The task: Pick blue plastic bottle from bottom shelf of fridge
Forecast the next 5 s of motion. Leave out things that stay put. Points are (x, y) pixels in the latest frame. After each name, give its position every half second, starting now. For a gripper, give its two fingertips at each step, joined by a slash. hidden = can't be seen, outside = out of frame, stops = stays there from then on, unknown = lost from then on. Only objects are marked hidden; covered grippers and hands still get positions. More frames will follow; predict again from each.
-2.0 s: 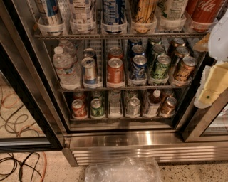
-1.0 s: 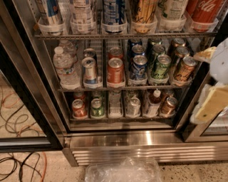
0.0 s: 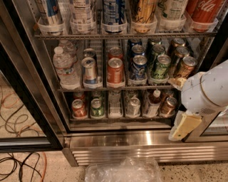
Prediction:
robot gripper with yellow fingers: (171, 139)/(169, 81) (158, 142)/(161, 86) (140, 149)/(151, 97) (138, 149)/(152, 98) (130, 150)/(151, 104) (126, 149)/(155, 113) (125, 148)/(155, 113) (125, 149)/(157, 119) (125, 149)/(159, 120) (126, 146)/(161, 120) (126, 142)/(163, 118)

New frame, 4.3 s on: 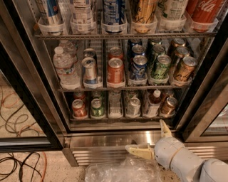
robot gripper with yellow fingers: (126, 148)/(161, 120) (126, 144)/(162, 119) (126, 140)/(164, 117) (126, 137)/(165, 117) (124, 131)/(166, 115) (127, 130)/(169, 117) (129, 128)/(171, 118) (130, 126)/(172, 120) (130, 124)/(171, 120) (131, 120)/(170, 118) (132, 118)/(171, 116)

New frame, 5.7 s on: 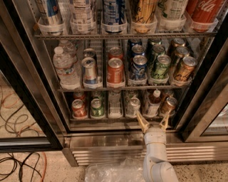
robot gripper with yellow fingers: (138, 112)/(169, 112) (144, 110)/(161, 110) (143, 110)/(162, 110) (140, 111)/(165, 111) (141, 110)/(162, 110) (141, 107)/(162, 108) (141, 103)/(162, 104) (142, 100)/(162, 101) (144, 99)/(162, 100) stops

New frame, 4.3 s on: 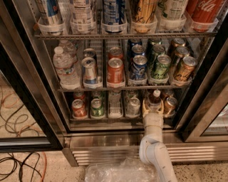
white-capped plastic tea bottle: (153, 103) (154, 103) (154, 102) (155, 102) (156, 102) (156, 107) (156, 109) (156, 104) (155, 100) (155, 100) (157, 103)
robot gripper with yellow fingers: (145, 99)/(161, 100) (145, 99)/(162, 100) (146, 99)/(162, 100) (146, 98)/(163, 100) (146, 98)/(164, 100) (148, 101)/(165, 106) (148, 102)/(166, 108) (147, 98)/(164, 103) (146, 95)/(164, 98) (146, 95)/(164, 98) (148, 99)/(167, 102)

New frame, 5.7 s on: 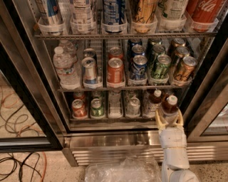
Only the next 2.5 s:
white-capped plastic tea bottle: (168, 111) (167, 111) (168, 109) (165, 117) (158, 126) (152, 132)
robot gripper with yellow fingers: (157, 109)/(179, 109) (156, 109)/(178, 109) (156, 109)/(178, 109) (153, 118)/(176, 113) (145, 129)/(167, 117) (139, 137)/(160, 120)

